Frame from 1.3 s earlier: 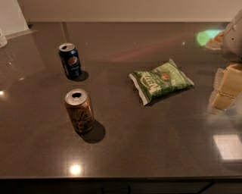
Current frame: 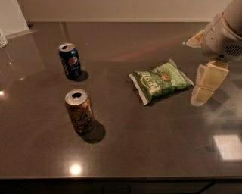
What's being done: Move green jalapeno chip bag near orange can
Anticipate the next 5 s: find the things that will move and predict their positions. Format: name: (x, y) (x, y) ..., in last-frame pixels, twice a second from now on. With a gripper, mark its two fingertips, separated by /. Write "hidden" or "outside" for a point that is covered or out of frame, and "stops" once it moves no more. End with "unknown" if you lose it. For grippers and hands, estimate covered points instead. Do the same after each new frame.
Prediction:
green jalapeno chip bag: (160, 81) (160, 81) (160, 81) (160, 81) (160, 81) (160, 81) (160, 79) (156, 77) (147, 82) (137, 90) (127, 99)
robot gripper: (196, 104)/(187, 44) (186, 101)/(176, 47) (178, 99)/(168, 50) (173, 100)/(161, 55) (169, 100)/(157, 58) (163, 94)/(156, 67) (160, 86)/(155, 70) (157, 80)/(153, 69) (148, 84)/(144, 73) (139, 92)/(135, 80) (130, 101)/(126, 89)

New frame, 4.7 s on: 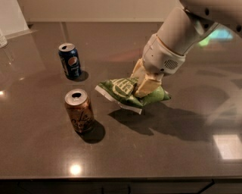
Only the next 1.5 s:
green jalapeno chip bag: (133, 93) (126, 101) (124, 109) (124, 115)
orange La Croix can: (80, 111) (80, 111) (78, 113) (76, 115)
robot gripper: (137, 95)/(132, 83) (129, 103)/(125, 90) (125, 110)/(120, 92) (124, 116)/(117, 92)

